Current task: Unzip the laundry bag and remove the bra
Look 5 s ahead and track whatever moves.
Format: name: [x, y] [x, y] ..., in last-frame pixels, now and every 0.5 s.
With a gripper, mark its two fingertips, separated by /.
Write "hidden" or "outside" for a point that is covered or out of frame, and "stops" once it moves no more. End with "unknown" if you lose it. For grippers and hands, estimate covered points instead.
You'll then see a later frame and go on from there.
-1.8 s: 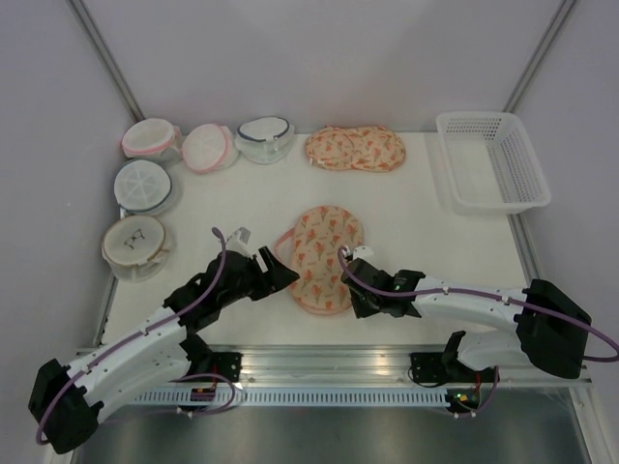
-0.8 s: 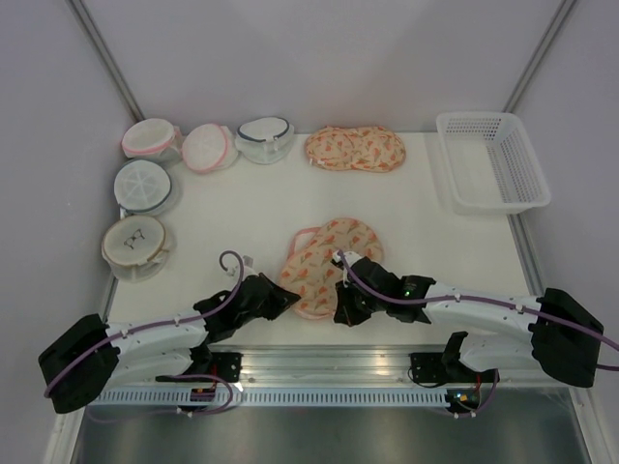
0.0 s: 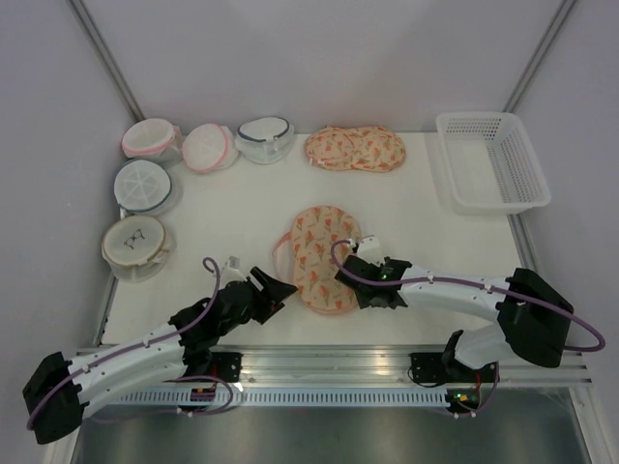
peach floral laundry bag: [324, 259] [324, 259] [324, 259] [326, 258] [326, 258] [325, 258] [328, 258] [336, 256] [357, 257] [364, 257] [364, 257]
robot's left gripper: [283, 302]/[295, 287] [269, 300]/[280, 286] [262, 301]/[273, 287] [257, 303]/[267, 290] [254, 303]/[265, 290] [250, 295]/[260, 281] [248, 296]/[258, 282] stops
robot's right gripper: [368, 296]/[387, 290] [322, 286]/[346, 274] [285, 284]/[302, 274] [304, 276]/[304, 276] [299, 269]/[315, 262] [283, 277]/[297, 269] [304, 275]/[304, 275] [356, 240]/[356, 240] [413, 226]/[433, 234] [359, 247]/[381, 245] [337, 257]/[356, 251]

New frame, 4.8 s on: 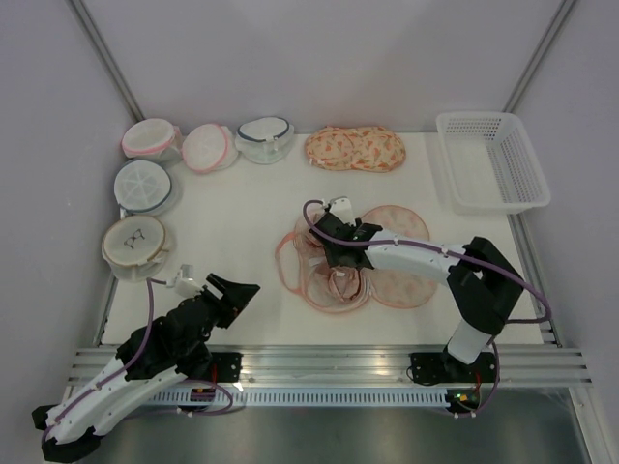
pink satin bra: [331, 257] [331, 254] [333, 243] [357, 177] [424, 129] [491, 83] [508, 85] [485, 128] [479, 143] [475, 155] [475, 155]
robot's left gripper: [246, 300]/[257, 286] [247, 302]/[258, 287] [247, 303]/[258, 288] [248, 304]/[259, 289] [247, 310]/[259, 296] [247, 317]/[259, 303] stops
robot's right gripper: [338, 255]/[358, 250] [343, 254]/[343, 254] [342, 228]/[342, 228] [382, 135]/[382, 135] [475, 70]/[475, 70] [539, 19]/[539, 19] [549, 33]/[549, 33] [509, 107]/[509, 107] [488, 98]/[514, 118] [425, 178]/[458, 193] [417, 264]/[450, 274]

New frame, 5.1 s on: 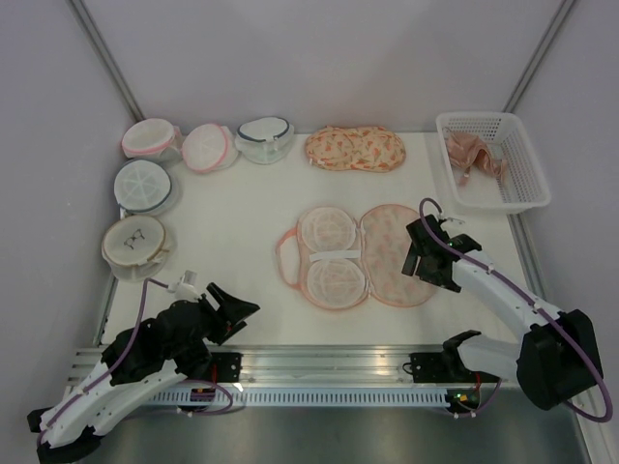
peach floral laundry bag: [364, 256] [364, 256] [364, 256] [361, 253] [357, 248] [343, 251] [322, 261] stops
robot's right gripper: [415, 274]/[447, 285] [425, 282]/[434, 288] [426, 286]/[433, 291] [428, 294]/[430, 295] [427, 278]/[427, 278] [381, 244]/[381, 244] [310, 299]/[314, 293] [304, 276]/[332, 259] [291, 259]/[318, 247] [287, 255]/[312, 245] [285, 271]/[306, 262]

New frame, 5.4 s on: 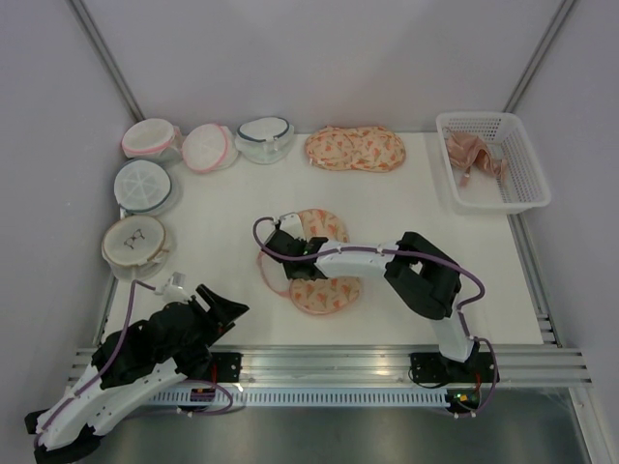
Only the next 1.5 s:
peach floral laundry bag: [319, 261] [331, 263] [353, 268] [353, 268]
robot's right gripper: [298, 267]/[298, 267] [308, 268]/[311, 267] [305, 252]/[336, 241] [364, 251]/[399, 248]

